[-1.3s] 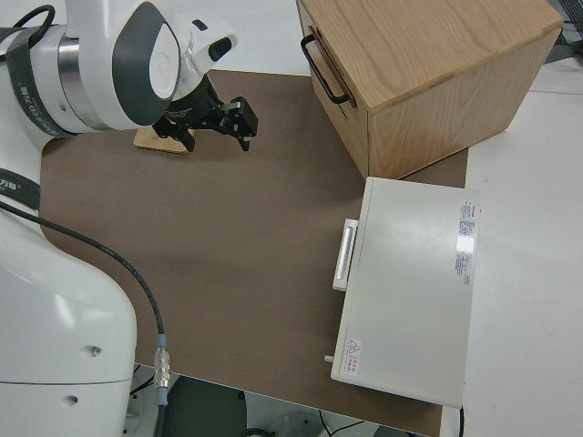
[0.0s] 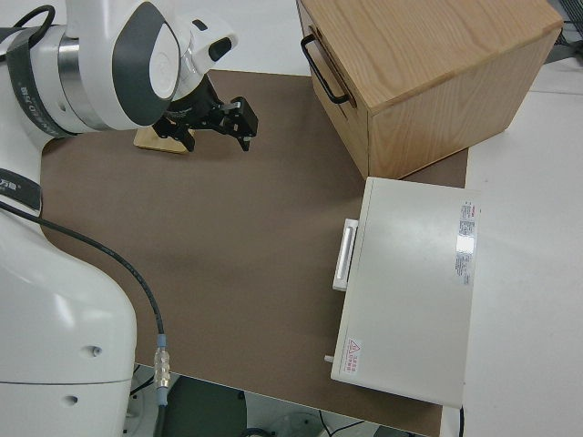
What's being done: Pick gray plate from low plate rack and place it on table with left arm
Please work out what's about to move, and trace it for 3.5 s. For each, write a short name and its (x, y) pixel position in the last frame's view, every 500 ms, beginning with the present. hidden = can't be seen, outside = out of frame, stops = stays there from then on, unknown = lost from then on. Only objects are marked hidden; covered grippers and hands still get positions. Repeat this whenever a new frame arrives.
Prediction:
gray plate: (13, 204) (24, 205) (36, 206) stops

